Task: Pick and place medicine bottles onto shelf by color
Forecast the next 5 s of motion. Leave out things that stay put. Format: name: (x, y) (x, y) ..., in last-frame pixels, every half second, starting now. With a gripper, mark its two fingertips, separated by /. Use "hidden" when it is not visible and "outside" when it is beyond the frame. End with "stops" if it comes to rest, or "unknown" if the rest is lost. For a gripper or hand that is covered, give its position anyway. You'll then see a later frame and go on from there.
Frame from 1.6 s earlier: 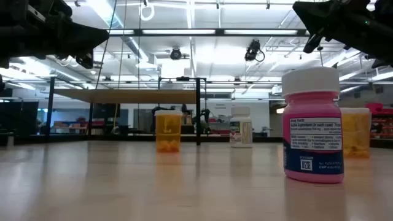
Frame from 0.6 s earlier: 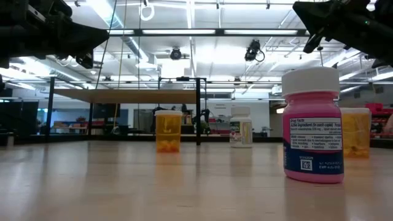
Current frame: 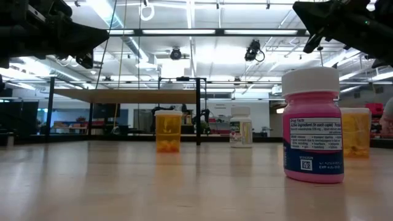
robot's left gripper: (110, 38)/(109, 36) (115, 16)/(114, 15) outside outside outside outside outside outside outside (60, 24)/(59, 4) (89, 35)/(98, 18)
robot's right gripper: (293, 7)/(292, 8) (293, 7)/(292, 8) (293, 2)/(292, 2) outside outside outside outside outside (230, 10)/(230, 11) stops

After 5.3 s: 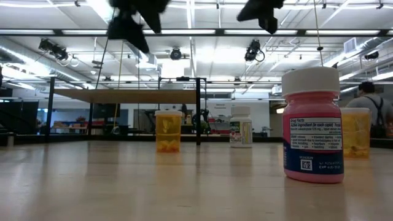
orange pill bottle: (168, 131) (168, 131) (168, 131) (168, 131) (168, 131) (168, 131) (163, 132) (157, 132) (149, 125) (128, 91) (106, 70)
robot's left gripper: (150, 59)/(162, 41) (162, 83)/(171, 70) (164, 84)/(171, 72) (159, 105)/(168, 96) (165, 107)/(171, 96) (165, 120)/(172, 114) (166, 120)/(172, 115) (166, 120)/(170, 116) (141, 120)/(141, 117) (128, 84)/(129, 76) (98, 66)/(98, 59)
robot's right gripper: (239, 21)/(239, 22) (274, 26)/(274, 29) (278, 19)/(278, 34) (272, 18)/(278, 40) (270, 17)/(277, 39) (266, 14)/(274, 38) (266, 14)/(275, 38) (266, 14)/(275, 38) (265, 15)/(274, 38) (262, 20)/(271, 40) (261, 21)/(270, 41)

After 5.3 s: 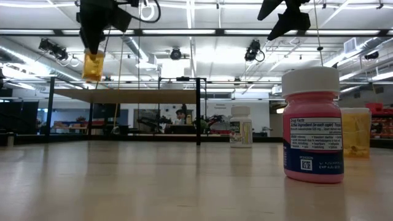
orange pill bottle: (93, 65) (106, 48) (100, 64) (98, 73) (100, 77) (100, 81) (100, 84) (100, 85) (101, 86) stops
robot's left gripper: (95, 59)/(96, 53) (105, 43)/(109, 41) (96, 61)/(102, 61) (96, 72)/(103, 73) (94, 72)/(105, 73) (94, 76)/(105, 76) (95, 79)/(106, 80) (95, 79)/(106, 80) (95, 79)/(108, 80) (95, 79)/(108, 80) (98, 68)/(111, 68)

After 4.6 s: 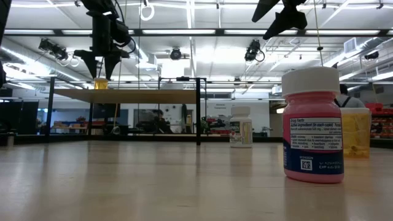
white medicine bottle: (241, 127) (241, 127) (241, 127) (241, 127) (241, 127) (241, 127) (241, 127) (242, 127) (236, 106) (225, 73) (210, 58)
robot's left gripper: (95, 78)/(108, 78) (101, 62)/(113, 62) (135, 37)/(144, 31) (145, 15)/(150, 4) outside outside outside outside stops
robot's right gripper: (253, 23)/(264, 40) (253, 23)/(264, 40) (250, 38)/(259, 52) (242, 84)/(250, 87) (235, 94)/(245, 98) (233, 110)/(245, 111) (233, 114)/(245, 115) (238, 118)/(247, 118) (227, 99)/(234, 101) (219, 57)/(228, 61) (209, 45)/(218, 51)

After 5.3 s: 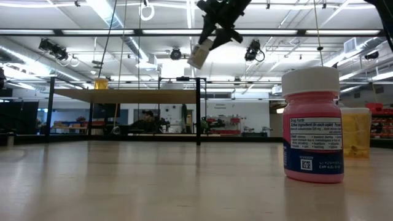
white medicine bottle: (200, 54) (185, 63) (185, 68) (185, 69) (185, 69) (186, 70) (186, 70) (186, 70) (185, 69) (184, 69) (185, 72)
robot's left gripper: outside outside outside outside (146, 27)/(150, 24) (139, 50)/(144, 46) (153, 68)/(159, 61) (167, 68)/(167, 64) (168, 81)/(168, 75) (177, 78)/(179, 72) (178, 78)/(180, 72)
robot's right gripper: (199, 44)/(208, 50) (184, 53)/(192, 60) (185, 58)/(192, 64) (185, 59)/(192, 64) (185, 59)/(192, 64) (186, 59)/(193, 64) (186, 59)/(193, 64) (186, 59)/(192, 64) (185, 59)/(192, 64) (184, 58)/(191, 63) (180, 54)/(188, 60)

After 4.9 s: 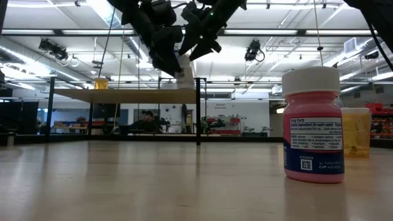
white medicine bottle: (184, 72) (186, 74) (186, 74) (186, 74) (186, 74) (187, 75) (187, 77) (187, 79) stops
robot's left gripper: (178, 78)/(180, 72) (174, 79)/(176, 74) (161, 62)/(162, 52) (181, 42)/(181, 31) (184, 58)/(184, 51) (185, 69)/(186, 64) (187, 71)/(189, 67) (184, 72)/(187, 68) (188, 81)/(191, 77) (189, 81)/(192, 78) (180, 86)/(184, 83)
robot's right gripper: (180, 54)/(188, 60) (180, 53)/(189, 60) (180, 31)/(190, 39) (185, 29)/(196, 38) (187, 30)/(197, 40) (187, 31)/(198, 40) (189, 33)/(200, 41) (189, 33)/(200, 42) (189, 33)/(200, 42) (189, 33)/(200, 42) (191, 35)/(203, 43)

